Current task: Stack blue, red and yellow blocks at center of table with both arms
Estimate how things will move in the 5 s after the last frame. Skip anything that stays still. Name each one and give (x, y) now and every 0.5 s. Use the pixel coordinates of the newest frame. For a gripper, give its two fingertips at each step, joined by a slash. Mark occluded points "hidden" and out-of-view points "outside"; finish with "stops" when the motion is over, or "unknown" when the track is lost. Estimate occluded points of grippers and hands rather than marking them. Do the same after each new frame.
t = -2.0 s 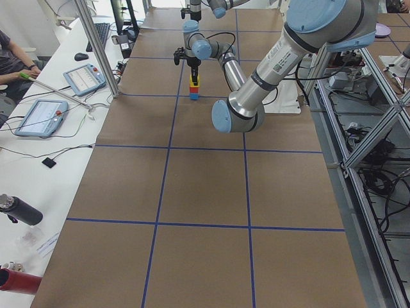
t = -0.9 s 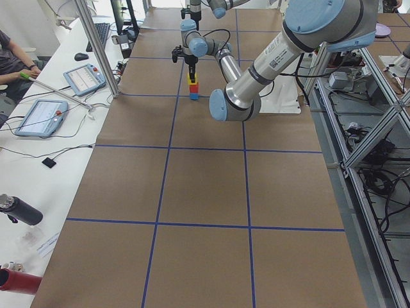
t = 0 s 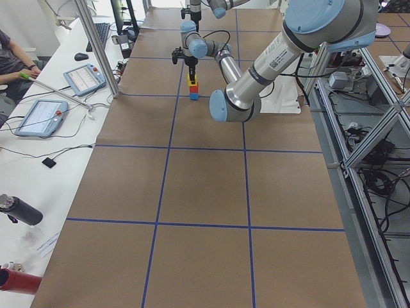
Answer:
robot's left gripper: (193, 85)/(194, 79) (194, 85)/(194, 79) (194, 85)/(194, 79) (194, 85)/(194, 79) (194, 85)/(194, 79) (194, 85)/(195, 79) (194, 85)/(195, 80) (194, 87)/(195, 79) (194, 85)/(195, 75) (192, 89)/(194, 78) (181, 127)/(188, 114)

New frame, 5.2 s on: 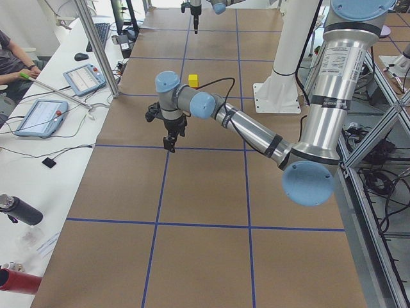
robot's left gripper: (173, 151)/(183, 136) (163, 182)/(173, 165) (161, 192)/(170, 173) (161, 197)/(169, 176) (163, 197)/(170, 176) (163, 197)/(171, 177) (169, 199)/(176, 178) (170, 198)/(175, 177) (171, 201)/(176, 180) (176, 202)/(180, 181) (177, 202)/(181, 181)
robot's right gripper: (197, 35)/(197, 29) (199, 25)/(199, 21) (198, 19)/(199, 14) (196, 17)/(197, 12) (195, 16)/(197, 12) (195, 16)/(196, 12) (195, 16)/(196, 11) (197, 16)/(198, 11) (199, 14)/(198, 8) stops

